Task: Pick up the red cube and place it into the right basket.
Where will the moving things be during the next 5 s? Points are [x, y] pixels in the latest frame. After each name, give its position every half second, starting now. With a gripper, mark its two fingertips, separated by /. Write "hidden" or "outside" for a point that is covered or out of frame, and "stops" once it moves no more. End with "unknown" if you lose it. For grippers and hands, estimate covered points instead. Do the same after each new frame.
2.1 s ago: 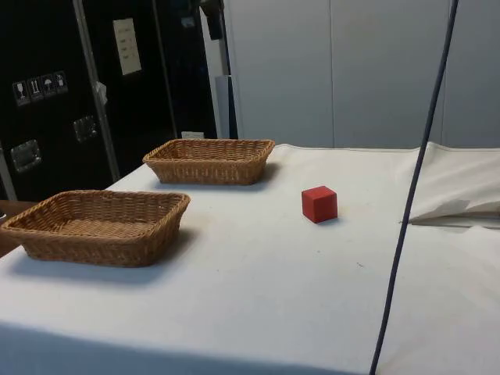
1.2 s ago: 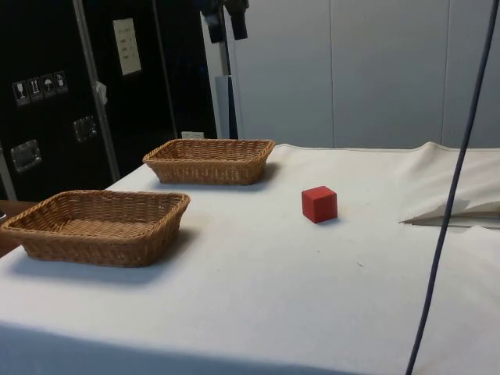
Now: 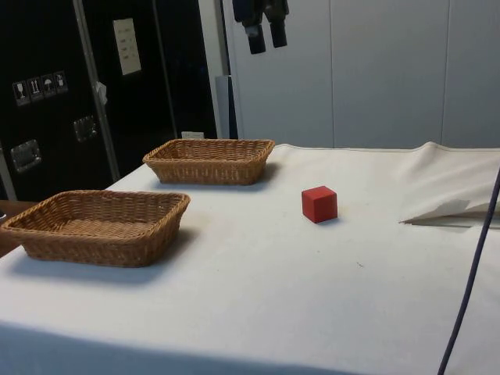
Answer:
black robot gripper: [258, 52]/[280, 46] [272, 59]/[295, 52] [284, 79]/[306, 70] [296, 105]/[319, 95] [301, 136]/[327, 123] [303, 164]/[332, 149] [307, 183]/[337, 167] [308, 190]/[340, 174] [307, 203]/[340, 186] [305, 213]/[341, 197] [310, 215]/[337, 195]

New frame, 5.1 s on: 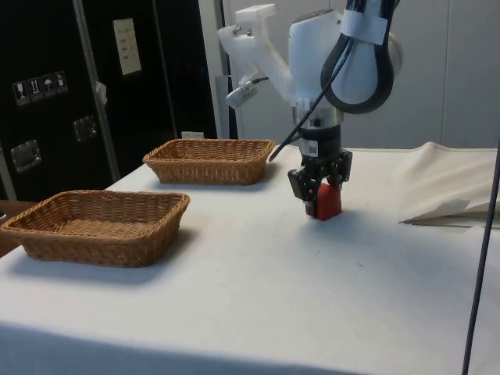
red cube: [323, 202] [320, 193] [311, 171] [301, 155] [290, 146] [279, 139] [264, 135] [248, 136] [236, 140] [228, 144] [222, 148]
black robot gripper: [311, 215]/[336, 195] [308, 205]/[333, 186] [299, 183]/[324, 165] [289, 167]/[313, 149] [279, 157]/[301, 140] [268, 151]/[290, 134] [254, 147]/[275, 130] [238, 147]/[258, 131] [227, 150]/[246, 135] [219, 154]/[238, 139] [212, 155]/[232, 142]

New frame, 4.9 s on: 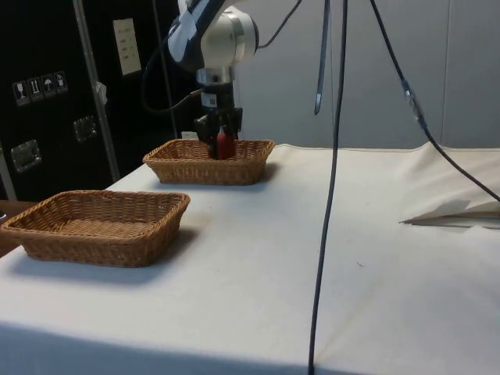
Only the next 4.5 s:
black robot gripper: [212, 156]/[232, 143] [209, 151]/[231, 138] [205, 145]/[230, 133] [198, 138]/[225, 126] [185, 126]/[213, 116] [171, 119]/[200, 110] [162, 115]/[193, 106] [158, 113]/[190, 105] [160, 116]/[191, 107] [163, 120]/[194, 110]

